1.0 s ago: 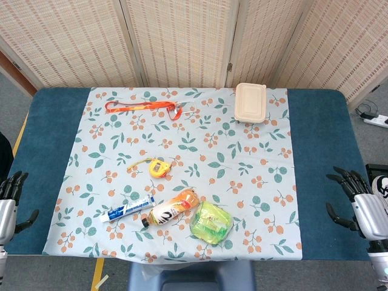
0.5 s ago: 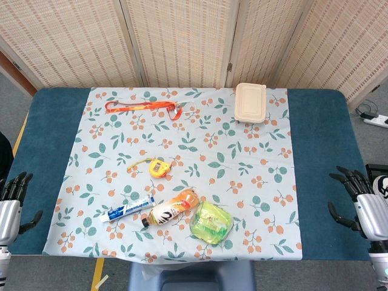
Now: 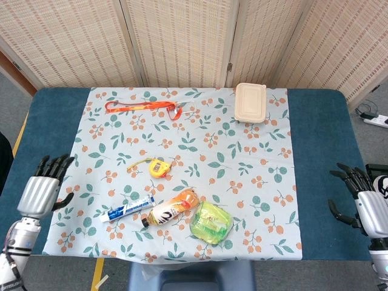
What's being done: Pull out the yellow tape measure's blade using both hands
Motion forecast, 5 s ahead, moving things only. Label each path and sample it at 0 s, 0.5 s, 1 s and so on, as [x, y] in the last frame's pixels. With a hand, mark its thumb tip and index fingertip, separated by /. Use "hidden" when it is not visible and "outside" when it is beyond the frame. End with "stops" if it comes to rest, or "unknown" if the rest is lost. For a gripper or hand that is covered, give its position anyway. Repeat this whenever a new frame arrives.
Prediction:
yellow tape measure: [159, 169] [159, 169] [159, 169] [159, 169] [159, 169] [164, 166] [185, 176] [196, 182] [199, 185] [201, 186] [198, 184]
left robot hand: [73, 193]/[74, 158] [123, 179]/[137, 150] [143, 179]/[159, 152] [151, 178]/[166, 153] [153, 179]/[162, 159] [159, 176]/[166, 157] [180, 188]/[189, 166] [190, 194]/[199, 172] [194, 197]/[203, 174] [195, 198]/[205, 175] [192, 196]/[202, 173]
right robot hand: [330, 200]/[330, 172] [332, 201]/[332, 172] [333, 201]/[334, 172] [336, 202]/[337, 173] [339, 202]/[341, 174] [326, 199]/[327, 172] [265, 190]/[258, 176] [230, 189]/[225, 177] [219, 188]/[215, 178] [216, 187]/[212, 178] [216, 189]/[212, 180]

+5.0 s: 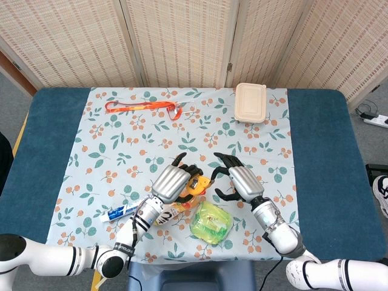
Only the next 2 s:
yellow tape measure: [198, 184] [196, 184] [187, 180] [166, 172] [150, 168]
left robot hand: [192, 196]/[202, 173] [191, 196]/[201, 173] [181, 192]/[191, 170] [161, 184]/[170, 163] [146, 178]/[154, 158]
right robot hand: [216, 189]/[212, 180] [215, 189]/[216, 186] [221, 189]/[221, 186] [241, 190]/[242, 187] [266, 193]/[266, 190]

